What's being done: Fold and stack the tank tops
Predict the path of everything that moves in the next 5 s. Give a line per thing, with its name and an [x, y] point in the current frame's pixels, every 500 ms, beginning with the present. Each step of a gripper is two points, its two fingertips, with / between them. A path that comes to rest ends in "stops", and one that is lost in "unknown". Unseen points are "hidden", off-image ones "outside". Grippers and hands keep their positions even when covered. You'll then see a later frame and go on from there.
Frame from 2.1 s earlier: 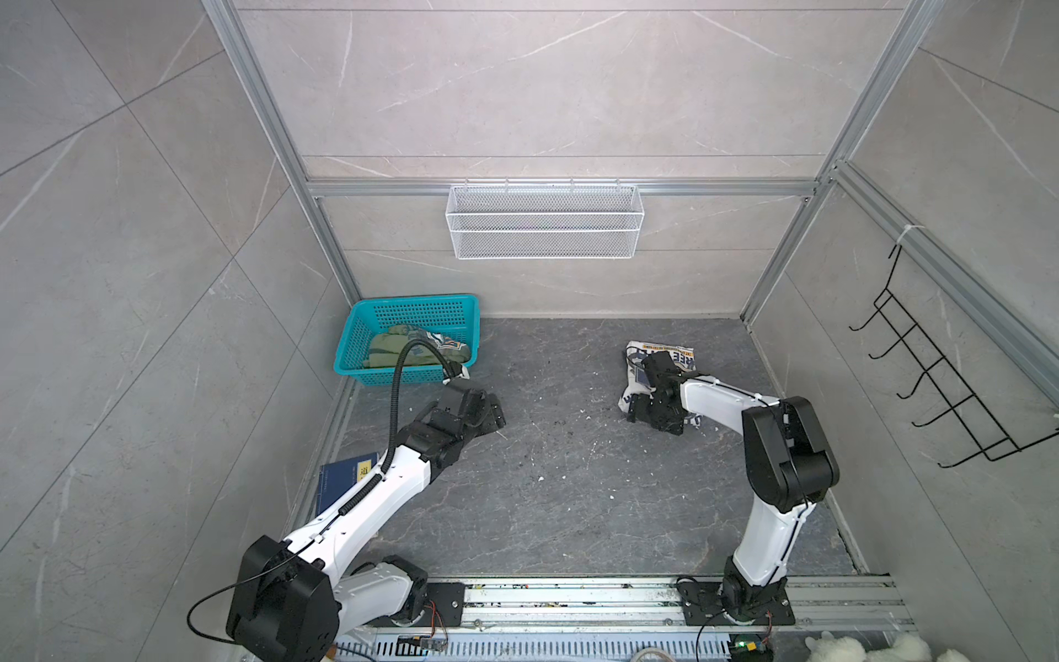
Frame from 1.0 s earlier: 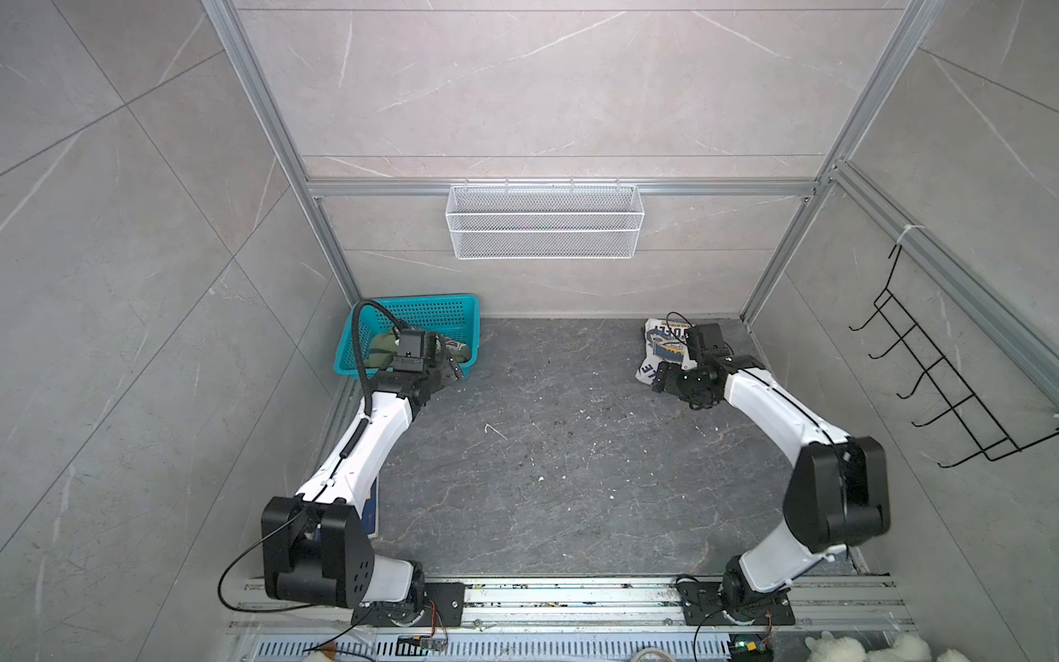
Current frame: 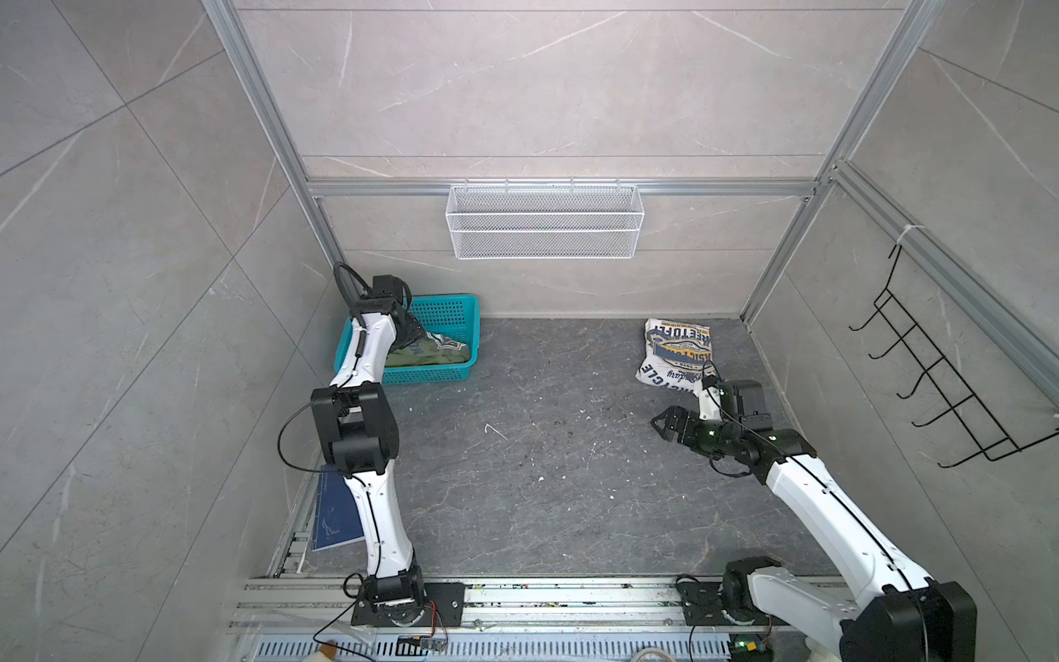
green tank top: [415, 348] [416, 348] [417, 349] [414, 340] [415, 324] [486, 396] [558, 469] [562, 473] [561, 473] [562, 470] [617, 458]
robot's left gripper: [386, 348]/[413, 331] [390, 359]/[412, 347] [408, 356]/[408, 356] [396, 295]/[397, 295] [407, 210]/[408, 210] [485, 191]/[485, 191] [531, 390]/[531, 390] [483, 403]/[498, 396] [475, 421]/[493, 413] [472, 420]/[491, 412] [504, 441]/[524, 438]
robot's right gripper: [652, 422]/[683, 435] [651, 425]/[682, 438] [650, 426]/[681, 439] [650, 427]/[681, 440] [651, 426]/[681, 439] [654, 427]/[684, 440] [651, 429]/[683, 440] [584, 527]/[615, 515] [576, 547]/[591, 540] [613, 500]/[614, 500] [679, 429]/[680, 429]

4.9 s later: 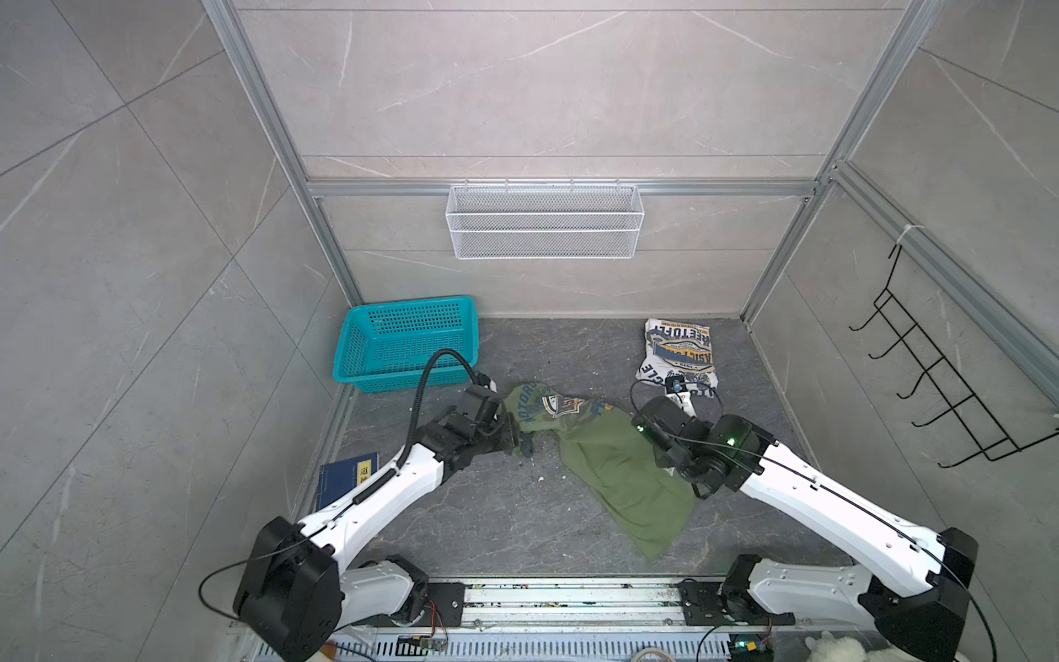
green tank top: [616, 458] [624, 453] [625, 449] [625, 447] [641, 439] [574, 446] [561, 440] [561, 440] [561, 440] [575, 439] [579, 439]
robot's left gripper: [497, 430]/[517, 426] [520, 452]/[542, 449] [510, 416]/[531, 411] [512, 407]/[525, 405] [493, 410]/[494, 410] [434, 394]/[435, 394] [430, 417]/[431, 417] [433, 424]/[434, 424] [427, 423]/[449, 416] [501, 442]/[522, 438] [508, 452]/[526, 447]
robot's right gripper: [677, 434]/[678, 434] [676, 431]/[677, 431] [684, 426]/[685, 426] [683, 423]/[684, 423] [708, 408]/[709, 408] [707, 405]/[708, 405] [663, 396]/[677, 397] [673, 425]/[698, 428] [667, 452]/[686, 459] [667, 407]/[684, 414] [673, 423]/[691, 431]

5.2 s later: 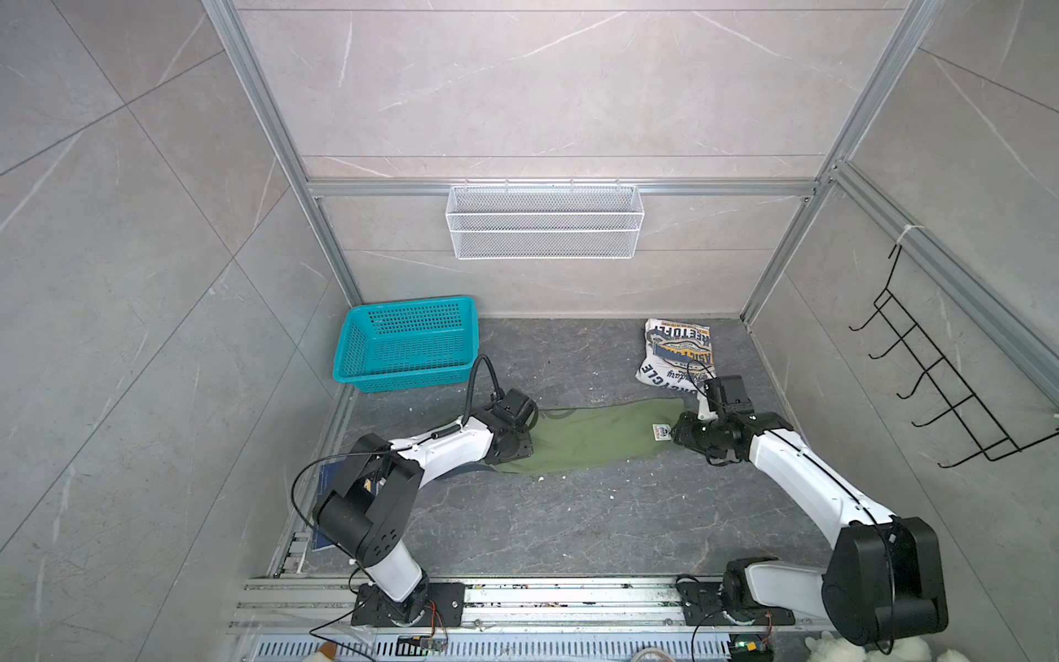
robot's left gripper: [506, 450]/[522, 446] [513, 447]/[515, 446] [512, 440]/[513, 440] [510, 438]/[512, 438] [487, 418]/[488, 417] [493, 423]/[495, 422] stops
robot's right gripper: [671, 433]/[690, 440] [677, 439]/[697, 447] [672, 440]/[688, 447] [673, 439]/[678, 441] [694, 423]/[695, 423] [662, 424]/[674, 429] [666, 438]/[678, 443] stops

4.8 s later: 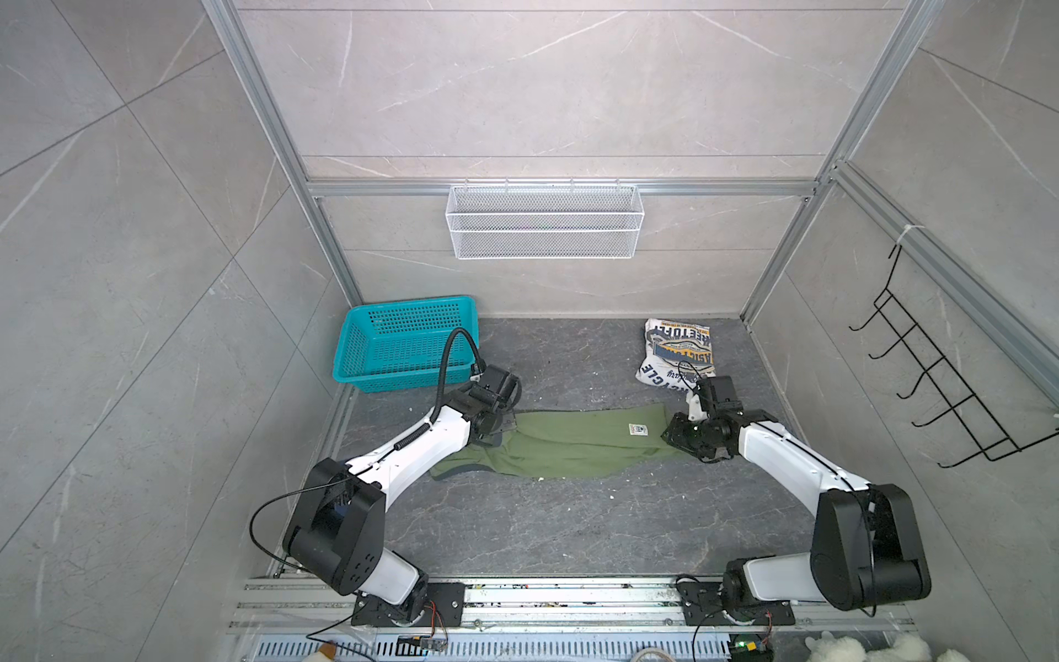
green tank top: [564, 444] [564, 444] [564, 444] [567, 440] [586, 432] [624, 427] [602, 485] [591, 487] [592, 437] [612, 427] [595, 477]
robot's left gripper: [494, 417]/[495, 417] [495, 420]/[496, 419] [496, 420]/[497, 420] [494, 418]/[495, 418] [494, 380]/[495, 380] [465, 371]/[466, 372] [504, 368]/[506, 367] [522, 379]/[523, 379] [502, 352]/[503, 352] [439, 377]/[440, 378] [478, 371]/[479, 371]
robot's right gripper: [662, 436]/[676, 442] [661, 442]/[673, 448] [658, 444]/[663, 447] [668, 432]/[668, 432] [714, 385]/[715, 386] [827, 376]/[827, 376] [736, 370]/[737, 370] [676, 393]/[676, 393] [707, 355]/[708, 356] [800, 361]/[801, 361] [750, 368]/[751, 368]

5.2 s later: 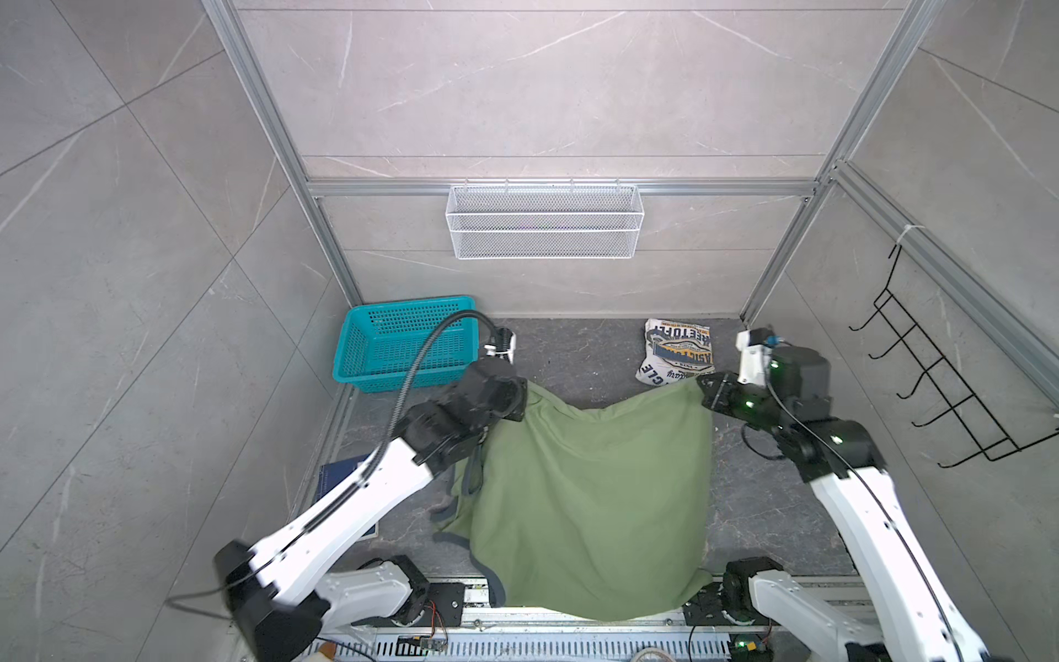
green tank top: [584, 503] [581, 492] [580, 486] [582, 485] [586, 483] [591, 482] [591, 482] [591, 482] [591, 482] [587, 479] [583, 477]
robot's left gripper: [508, 376]/[509, 376] [511, 380]/[512, 380] [501, 365]/[519, 368] [517, 407]/[537, 409] [507, 450]/[528, 450] [529, 466]/[552, 467] [470, 464]/[493, 459] [473, 457]/[491, 451] [461, 453]/[477, 447] [464, 449]/[470, 447] [436, 409]/[436, 409]
robot's right gripper: [700, 379]/[700, 379] [663, 393]/[664, 394] [661, 374]/[681, 380] [637, 420]/[656, 426] [648, 427]/[667, 437] [666, 425]/[684, 437] [640, 435]/[660, 444] [642, 437]/[662, 446] [645, 436]/[666, 445] [652, 440]/[672, 449] [661, 443]/[682, 453]

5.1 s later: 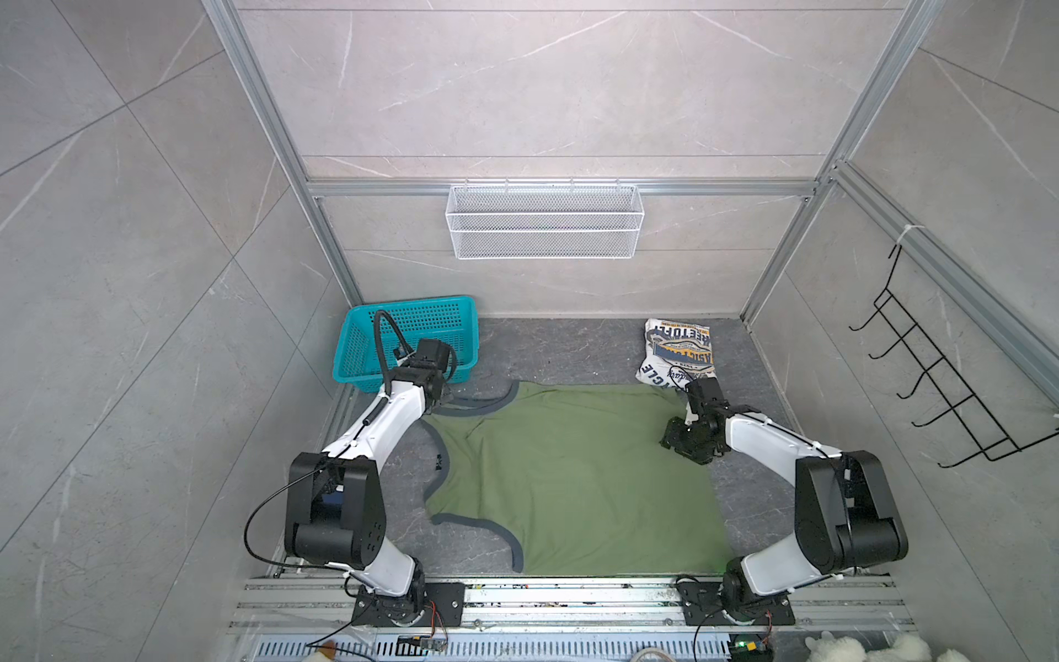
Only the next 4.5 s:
robot's left gripper: [423, 400]/[423, 399] [406, 399]/[426, 390] [485, 440]/[506, 435] [468, 469]/[498, 461] [484, 398]/[515, 388] [488, 383]/[514, 374] [498, 385]/[515, 378] [503, 386]/[515, 381] [507, 384]/[512, 382] [504, 375]/[507, 374]
robot's right gripper: [662, 443]/[683, 453] [660, 442]/[681, 452] [646, 431]/[666, 439] [657, 436]/[677, 446] [656, 391]/[675, 400] [653, 386]/[669, 395] [653, 390]/[670, 399] [651, 390]/[665, 396] [656, 391]/[658, 392] [667, 375]/[668, 375]

